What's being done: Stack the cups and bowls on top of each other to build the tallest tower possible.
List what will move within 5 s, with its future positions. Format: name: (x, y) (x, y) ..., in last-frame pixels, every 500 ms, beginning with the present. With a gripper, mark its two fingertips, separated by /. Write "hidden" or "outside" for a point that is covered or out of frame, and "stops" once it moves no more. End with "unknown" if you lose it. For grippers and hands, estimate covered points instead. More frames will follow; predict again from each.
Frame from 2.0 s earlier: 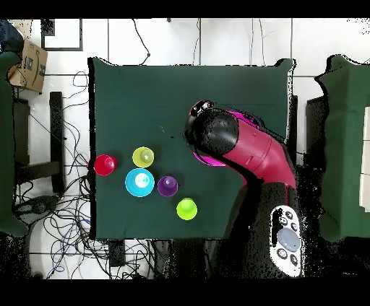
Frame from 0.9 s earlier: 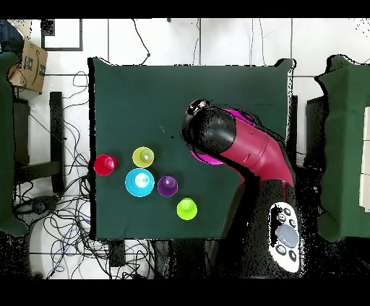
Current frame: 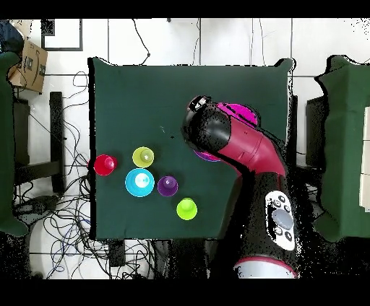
large magenta bowl: (227, 130) (227, 127) (225, 127) (219, 134) (219, 139) (222, 141) (217, 148) (211, 159) (209, 165) (213, 167) (220, 168)
gripper: (211, 107)/(211, 107) (208, 113)/(208, 113) (206, 114)/(206, 114) (203, 114)/(203, 114) (205, 113)/(205, 113) (209, 114)/(209, 114) (206, 123)/(206, 123) (197, 137)/(197, 137) (194, 144)/(194, 144) (199, 144)/(199, 144) (207, 145)/(207, 145)

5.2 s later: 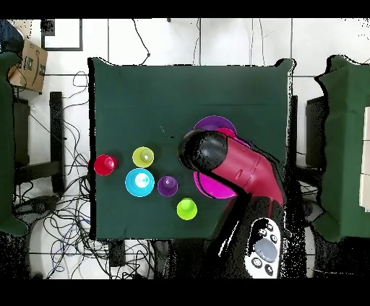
large magenta bowl: (224, 168) (229, 169) (231, 166) (231, 166) (230, 162) (231, 158) (231, 155) (231, 150) (234, 148) (235, 145) (231, 142)
gripper: (211, 145)/(211, 145) (218, 145)/(218, 145) (218, 144)/(218, 144) (218, 143)/(218, 143) (217, 139)/(217, 139) (219, 135)/(219, 135) (217, 134)/(217, 134) (219, 127)/(219, 127) (221, 126)/(221, 126) (217, 128)/(217, 128) (212, 128)/(212, 128)

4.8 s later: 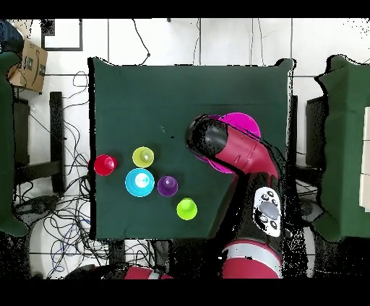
large magenta bowl: (232, 143) (228, 142) (223, 144) (222, 144) (224, 145) (227, 147) (228, 149) (228, 150) (229, 151) (229, 152) (226, 162)
gripper: (213, 128)/(213, 128) (209, 126)/(209, 126) (205, 125)/(205, 125) (202, 127)/(202, 127) (203, 132)/(203, 132) (206, 134)/(206, 134) (208, 134)/(208, 134) (209, 134)/(209, 134) (210, 134)/(210, 134) (210, 134)/(210, 134) (205, 134)/(213, 141)

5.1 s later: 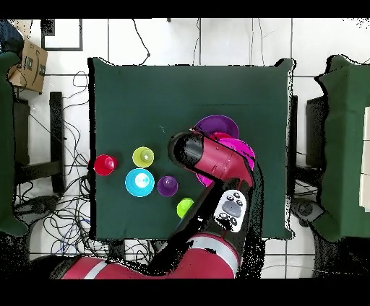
large magenta bowl: (225, 165) (223, 167) (222, 170) (211, 167) (212, 165) (224, 164) (244, 131) (250, 121) (249, 121) (251, 121) (251, 117)
gripper: (204, 136)/(213, 143) (202, 139)/(211, 147) (202, 141)/(210, 149) (206, 136)/(215, 144) (214, 134)/(222, 143) (222, 132)/(230, 141) (239, 117)/(247, 126) (242, 109)/(250, 119) (243, 109)/(251, 119) (248, 108)/(256, 117) (249, 97)/(256, 105)

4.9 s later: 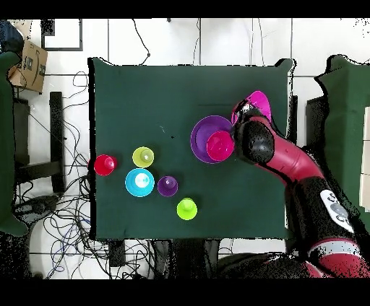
gripper: (249, 99)/(257, 107) (241, 92)/(250, 98) (222, 84)/(231, 89) (206, 89)/(215, 94) (199, 100)/(209, 105) (201, 102)/(212, 106) (203, 106)/(215, 111) (185, 114)/(198, 118) (164, 127)/(177, 130) (138, 138)/(152, 139) (132, 138)/(146, 140)

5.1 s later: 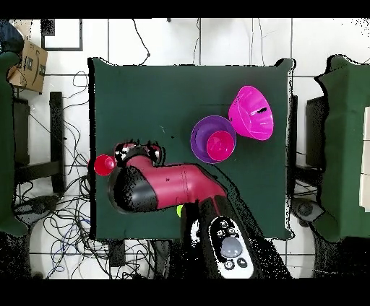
gripper: (137, 138)/(151, 140) (160, 136)/(172, 139) (164, 131)/(177, 135) (171, 126)/(183, 130) (179, 125)/(191, 130) (179, 119)/(190, 125) (179, 109)/(191, 115) (176, 104)/(189, 110) (171, 96)/(183, 102) (162, 95)/(175, 100) (154, 103)/(167, 108)

